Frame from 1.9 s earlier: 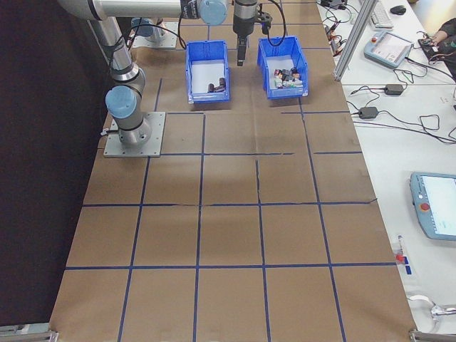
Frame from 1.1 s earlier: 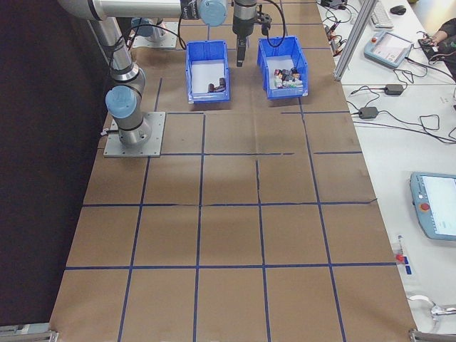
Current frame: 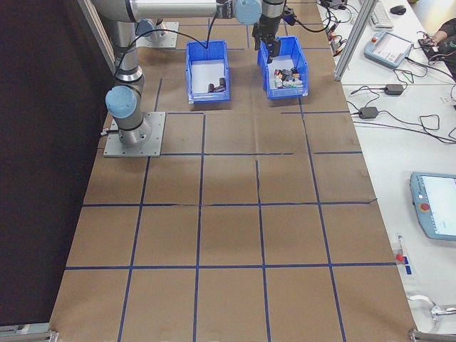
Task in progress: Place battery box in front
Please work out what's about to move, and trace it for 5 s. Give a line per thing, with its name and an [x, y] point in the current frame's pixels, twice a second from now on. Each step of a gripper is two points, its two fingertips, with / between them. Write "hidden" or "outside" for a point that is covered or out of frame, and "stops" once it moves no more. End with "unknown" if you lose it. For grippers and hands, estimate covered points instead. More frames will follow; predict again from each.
blue bin with dark batteries: [208, 73] [208, 73] [208, 73] [208, 73] [208, 73] [208, 73] [208, 73] [209, 72] [211, 70] [224, 60] [241, 44]
blue bin with colourful push buttons: [283, 68] [283, 68] [283, 68] [283, 68] [283, 68] [284, 68] [285, 67] [289, 72] [298, 86] [287, 103] [265, 122]
robot's left gripper: outside/[230, 9] [221, 2]/[229, 11] [201, 15]/[216, 22] [186, 30]/[203, 35] [186, 49]/[203, 51] [185, 56]/[202, 56] [183, 60]/[198, 60] [188, 65]/[192, 65] [193, 65]/[193, 65] [203, 57]/[203, 57] [224, 38]/[224, 38]
robot's right gripper: [258, 50]/[269, 63] [267, 41]/[286, 48] [259, 37]/[278, 39] [255, 41]/[273, 42] [256, 55]/[274, 55] [259, 63]/[268, 63] [265, 61]/[265, 61] [270, 55]/[270, 55] [280, 68]/[280, 68] [268, 95]/[268, 95] [243, 108]/[243, 108]

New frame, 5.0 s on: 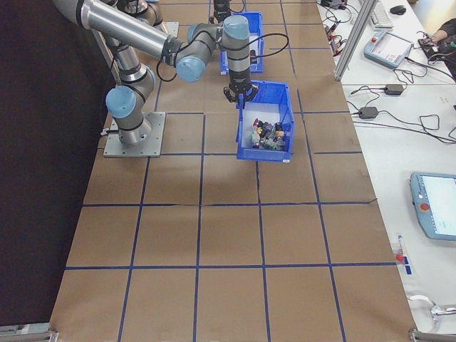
blue bin with dark batteries: [242, 43] [264, 53] [279, 61] [281, 66] [280, 68] stops
blue bin with colourful push buttons: [265, 122] [257, 122] [245, 121] [225, 118] [217, 111] [211, 105] [208, 100] [210, 94] [213, 87] [217, 81] [220, 74]
robot's left gripper: [224, 38]/[224, 38] [251, 42]/[251, 42] [260, 58]/[260, 58] [255, 59]/[270, 58] [254, 57]/[270, 56] [252, 47]/[267, 47] [245, 24]/[259, 30] [240, 0]/[245, 12] outside/[235, 3] outside/[229, 2] outside/[228, 1]
robot's right gripper: [242, 108]/[242, 108] [235, 110]/[235, 110] [223, 109]/[223, 109] [205, 106]/[205, 106] [194, 99]/[194, 99] [192, 93]/[192, 93] [189, 87]/[189, 87] [190, 84]/[190, 84] [196, 76]/[196, 76] [200, 69]/[200, 69] [203, 64]/[203, 64]

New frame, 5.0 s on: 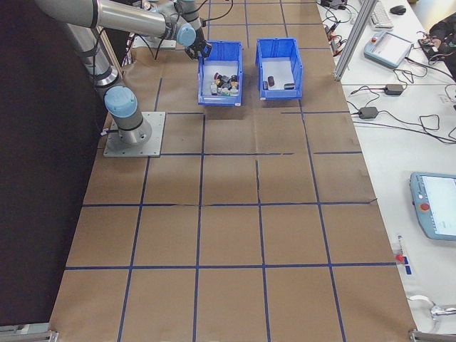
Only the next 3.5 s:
robot's right gripper: [203, 64]/[203, 64] [203, 65]/[205, 64] [195, 64]/[212, 62] [197, 63]/[214, 61] [206, 60]/[223, 60] [220, 59]/[232, 68] [233, 51]/[237, 66] [244, 59]/[242, 73]

